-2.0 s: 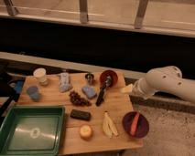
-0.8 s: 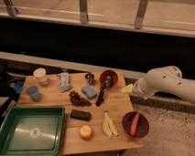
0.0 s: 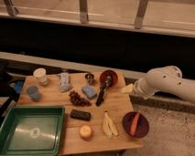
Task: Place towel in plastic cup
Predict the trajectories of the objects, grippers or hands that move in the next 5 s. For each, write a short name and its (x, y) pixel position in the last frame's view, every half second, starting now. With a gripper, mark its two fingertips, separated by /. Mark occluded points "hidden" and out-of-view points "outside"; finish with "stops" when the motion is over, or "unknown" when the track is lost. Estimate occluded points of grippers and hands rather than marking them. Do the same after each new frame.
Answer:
robot's right gripper: (124, 91)/(145, 96) (120, 91)/(141, 93) (96, 92)/(117, 88) (84, 95)/(105, 88) (84, 94)/(105, 87) (69, 87)/(90, 78) (52, 80)/(72, 69) (44, 75)/(63, 65) (45, 75)/(63, 65) (50, 77)/(68, 67) (58, 76)/(76, 70)

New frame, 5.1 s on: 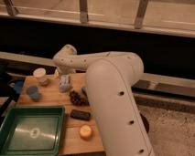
light blue towel: (65, 82) (65, 82) (65, 82) (64, 82) (64, 82) (64, 82) (62, 81) (50, 81) (42, 83) (38, 84) (34, 86)
robot's right gripper: (58, 76)/(75, 71) (58, 76)/(75, 72) (60, 77)/(77, 73) (59, 78)/(75, 74) (59, 81)/(72, 78) (63, 80)/(66, 79) (64, 76)/(65, 76) (51, 76)/(52, 76) (40, 80)/(41, 80) (39, 80)/(40, 80) (32, 81)/(33, 80)

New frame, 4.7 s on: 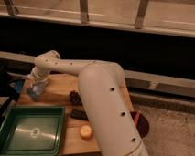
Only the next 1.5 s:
light blue towel: (36, 85) (32, 87) (30, 89) (30, 90)
robot's right gripper: (36, 80)/(37, 80) (31, 82)/(32, 81) (27, 87)/(34, 83) (24, 90)/(39, 81)

